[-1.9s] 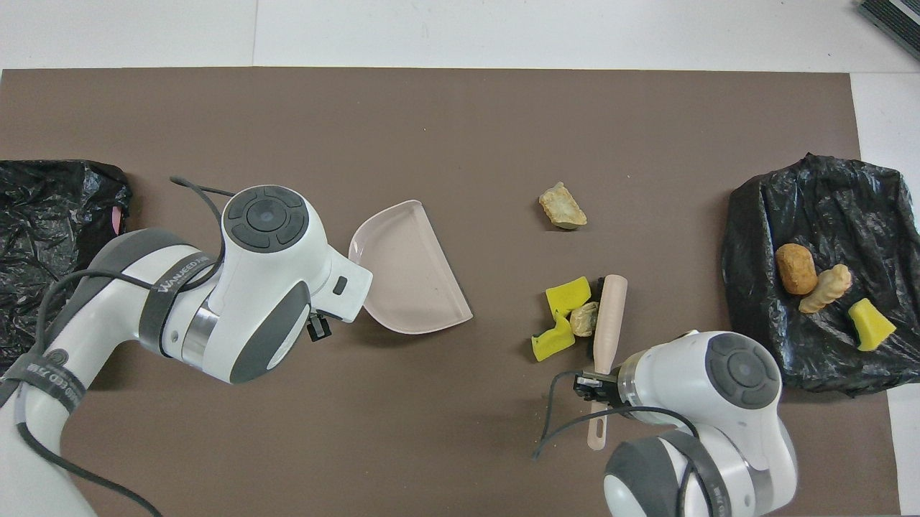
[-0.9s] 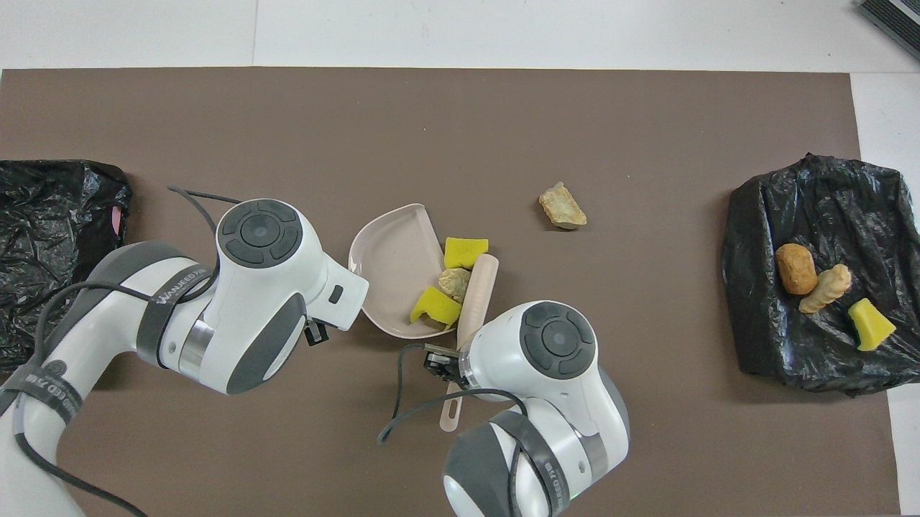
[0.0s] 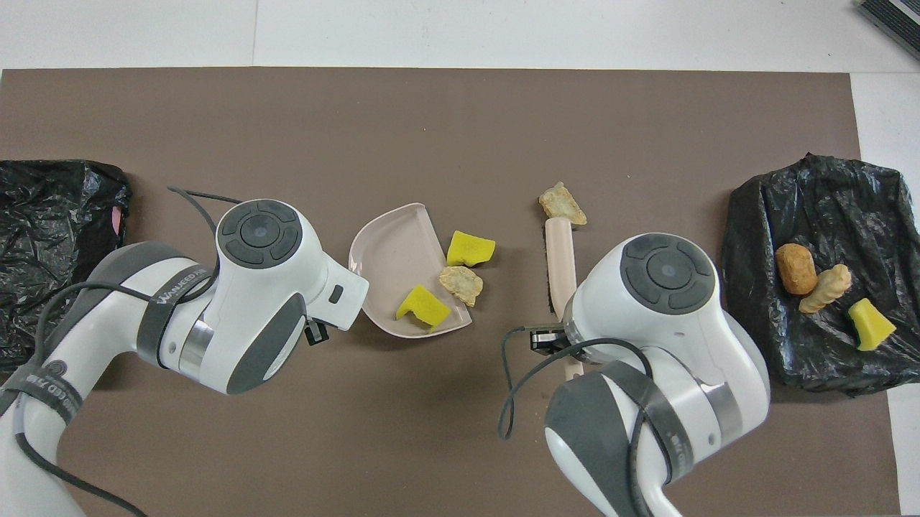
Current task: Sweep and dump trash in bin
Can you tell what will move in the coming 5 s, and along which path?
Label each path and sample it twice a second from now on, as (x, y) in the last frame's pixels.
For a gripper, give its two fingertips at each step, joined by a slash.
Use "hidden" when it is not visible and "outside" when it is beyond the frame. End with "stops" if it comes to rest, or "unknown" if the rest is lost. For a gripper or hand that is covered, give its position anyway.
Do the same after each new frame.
beige dustpan: (394, 277) (395, 273) (395, 273) (395, 273) (391, 268) (375, 246) (345, 205) (253, 187) (132, 207) (19, 234) (3, 246)
beige hand brush: (565, 300) (631, 248) (599, 253) (513, 284) (470, 299) (496, 294) (539, 293) (473, 366) (425, 421) (413, 425) (415, 425)
yellow sponge piece: (470, 248) (473, 246) (473, 246) (412, 257) (378, 258) (358, 235) (319, 201) (227, 184) (111, 207) hidden hidden
yellow sponge piece: (423, 306) (424, 302) (424, 302) (419, 305) (400, 298) (379, 272) (352, 234) (267, 215) (152, 234) (21, 260) hidden
small pale bread piece: (461, 284) (463, 279) (463, 279) (453, 295) (435, 300) (420, 274) (392, 227) (310, 204) (198, 217) (52, 231) hidden
tan crusty bread chunk: (562, 207) (562, 207) (553, 208) (463, 242) (417, 255) (402, 231) (365, 188) (275, 165) (158, 181) (22, 202) hidden
robot's left gripper: (313, 315)/(306, 297) (315, 311)/(308, 294) (315, 312)/(309, 294) (315, 312)/(309, 294) (315, 311)/(308, 294) (314, 302)/(304, 286) (271, 274)/(257, 260) (172, 273)/(155, 259) (49, 302)/(31, 290) outside outside
robot's right gripper: (572, 351)/(555, 351) (658, 277)/(643, 280) (618, 279)/(605, 284) (520, 316)/(507, 321) (476, 342)/(462, 348) (547, 309)/(533, 313) (552, 337)/(536, 340) (487, 410)/(470, 412) (439, 460)/(423, 461) (423, 462)/(408, 462) (439, 455)/(390, 455)

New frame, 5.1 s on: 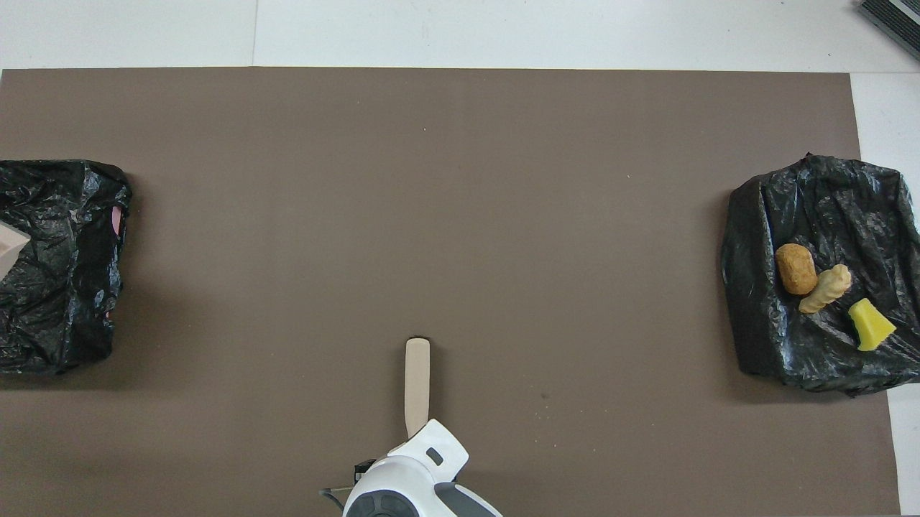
beige dustpan: (3, 248) (1, 258) (1, 274) (1, 294) hidden hidden hidden hidden hidden hidden (54, 166)
tan crusty bread chunk: hidden hidden hidden hidden (14, 275) (34, 258) stops
robot's right gripper: (451, 442)/(392, 444) (540, 386)/(471, 399) (665, 310)/(596, 332) (794, 272)/(720, 286) (873, 262)/(795, 260) (868, 276)/(786, 273) (851, 276)/(769, 275) (859, 275)/(778, 273) (865, 258)/(783, 259) (862, 245)/(781, 246) (865, 245)/(784, 245)

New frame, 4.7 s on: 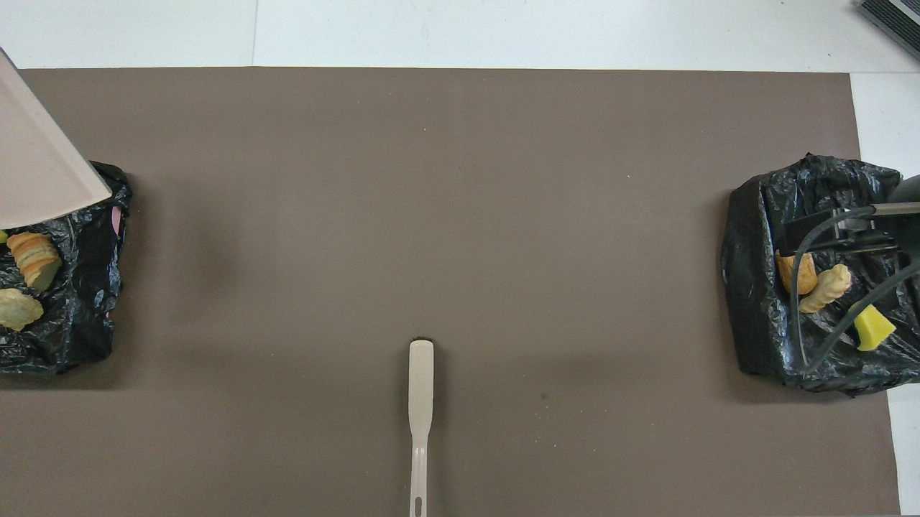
beige dustpan: (7, 158) (89, 172) (271, 196) (382, 202) (412, 204) (419, 210) (423, 216) stops
robot's left gripper: outside (2, 268)/outside (237, 295)/(214, 288) (385, 281)/(366, 276) (398, 278)/(380, 275) (414, 282)/(395, 279) (417, 284)/(398, 282) (419, 287)/(401, 285) (431, 291)/(384, 287) (363, 264)/(306, 265) (254, 272)/(193, 271)
robot's right gripper: (863, 244)/(782, 245) (866, 246)/(784, 246) (866, 253)/(786, 254) (868, 280)/(786, 277) (866, 276)/(785, 273) (864, 244)/(783, 241) stops

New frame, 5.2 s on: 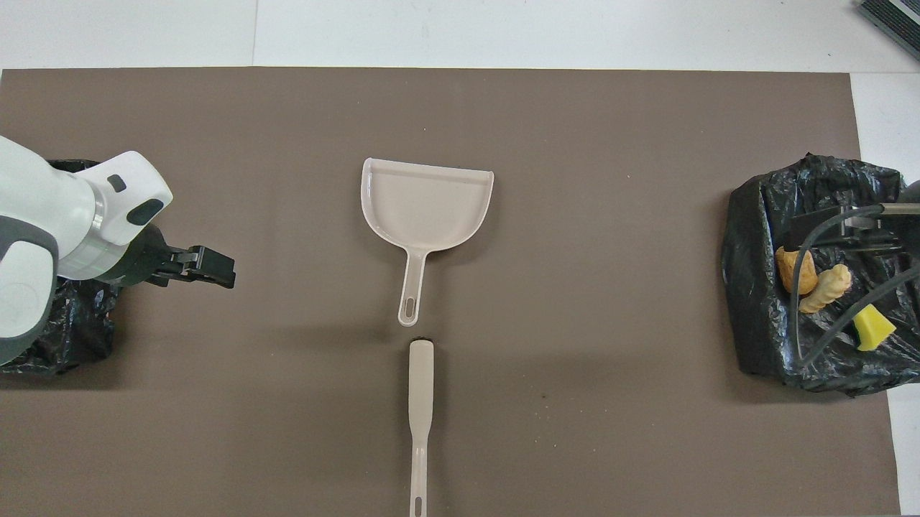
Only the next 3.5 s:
robot's left gripper: (224, 280)/(162, 279) (129, 306)/(68, 302) (79, 309)/(12, 302) (35, 280)/outside (65, 266)/outside (81, 273)/outside (75, 277)/outside (92, 278)/(8, 273)

